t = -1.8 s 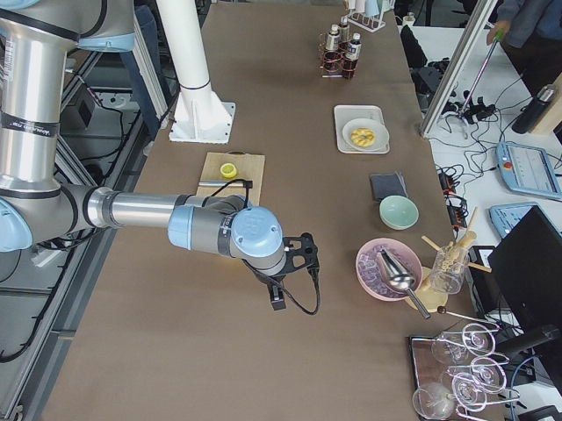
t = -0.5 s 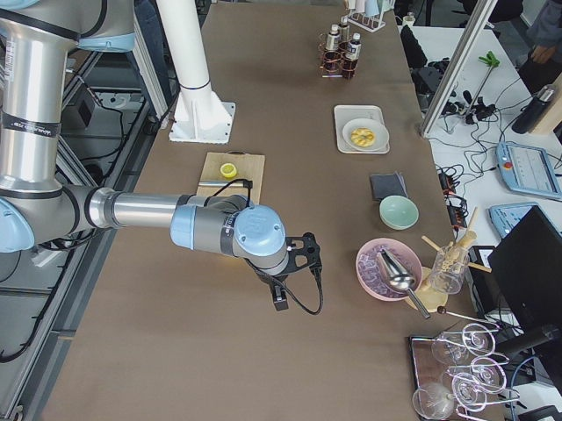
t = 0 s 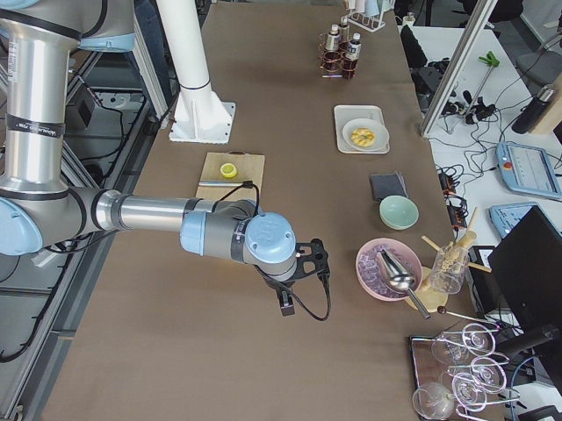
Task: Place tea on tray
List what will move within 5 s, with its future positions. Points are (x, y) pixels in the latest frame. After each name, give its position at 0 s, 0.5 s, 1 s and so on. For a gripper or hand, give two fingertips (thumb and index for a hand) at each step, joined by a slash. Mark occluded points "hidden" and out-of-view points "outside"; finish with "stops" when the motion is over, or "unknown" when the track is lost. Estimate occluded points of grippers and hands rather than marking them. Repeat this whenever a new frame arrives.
robot's left gripper: outside outside (319, 1)/(317, 7) (327, 11)/(324, 18) (329, 25)/(326, 34) (330, 29)/(327, 37) (333, 25)/(330, 34) (336, 25)/(334, 32) stops
robot's right gripper: (282, 271)/(288, 305) (282, 269)/(289, 303) (283, 268)/(290, 301) (283, 265)/(291, 298) (283, 263)/(291, 296) (284, 259)/(292, 292) stops

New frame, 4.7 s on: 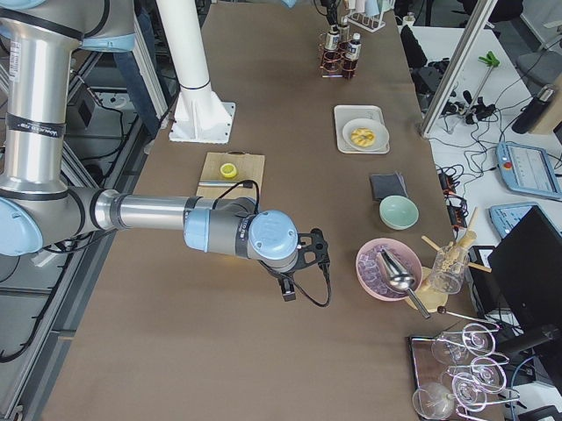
tea bottle with white cap: (331, 47) (327, 36) (323, 25) (319, 14) (311, 22) (302, 45) (296, 67) (290, 87) (285, 101) stops
robot's left gripper: (336, 28)/(335, 32) (336, 25)/(336, 28) (338, 2)/(338, 4) outside outside (312, 19)/(312, 22) (302, 49)/(302, 53) (295, 70)/(295, 74) (291, 81)/(291, 85) stops

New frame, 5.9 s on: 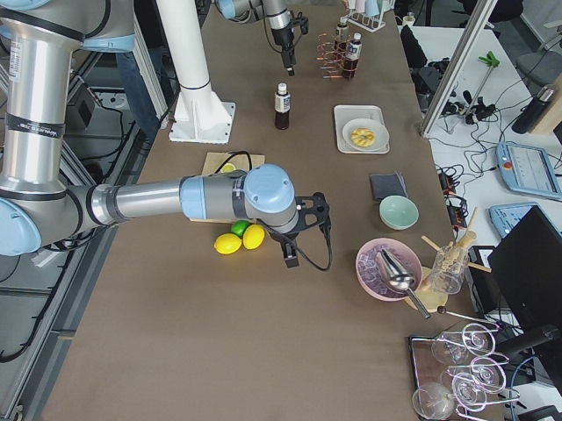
tea bottle with white cap: (282, 107) (282, 107) (282, 107) (282, 107) (282, 107) (282, 107) (282, 107) (284, 105) (289, 102) (293, 99) (335, 89)
reacher tool with green handle: (477, 92) (477, 92) (477, 92) (477, 92) (479, 91) (479, 87) (480, 83) (478, 76) (474, 69) (470, 61) (465, 65)
hand on the left: outside outside outside (527, 31)/(520, 37) (501, 50)/(489, 55) (501, 45)/(490, 50) (502, 39)/(492, 43) (503, 35)/(494, 38) (503, 31)/(494, 34) (503, 28)/(494, 30) (498, 20)/(491, 24)
hand on the right: outside outside outside outside outside outside outside outside outside (551, 54)/(548, 63) (530, 41)/(524, 50)
robot's left gripper: (293, 67)/(292, 77) (307, 39)/(304, 47) (316, 15)/(312, 24) outside/(318, 6) outside outside outside outside outside outside outside
robot's right gripper: (287, 229)/(293, 261) (302, 167)/(306, 196) (300, 110)/(300, 133) (289, 87)/(289, 106) (287, 73)/(287, 88) (285, 75)/(286, 88) (284, 81)/(285, 93) (282, 85)/(283, 95) (282, 88)/(282, 93) (303, 76)/(304, 81) (346, 67)/(347, 72)

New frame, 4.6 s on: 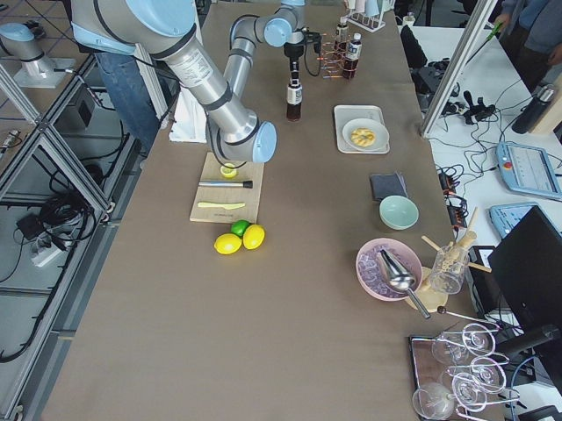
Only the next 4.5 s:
tea bottle with white cap: (294, 98) (342, 88) (351, 91) (356, 95) (362, 100) stops
reacher tool with green handle: (469, 60) (464, 66) (464, 69) stops
hand on the left: (503, 27)/(494, 29) (497, 19)/(490, 23) outside outside outside outside outside outside outside (508, 15)/(501, 19)
hand on the right: (551, 54)/(548, 63) (526, 39)/(520, 48) outside outside outside outside outside outside outside outside
robot's right gripper: (310, 74)/(311, 78) (350, 68)/(351, 72) (363, 76)/(364, 80) (364, 80)/(365, 84) (364, 74)/(366, 84) (374, 76)/(378, 91) (371, 119)/(377, 139) (347, 185)/(355, 210) (313, 239)/(322, 270) (302, 245)/(309, 277)

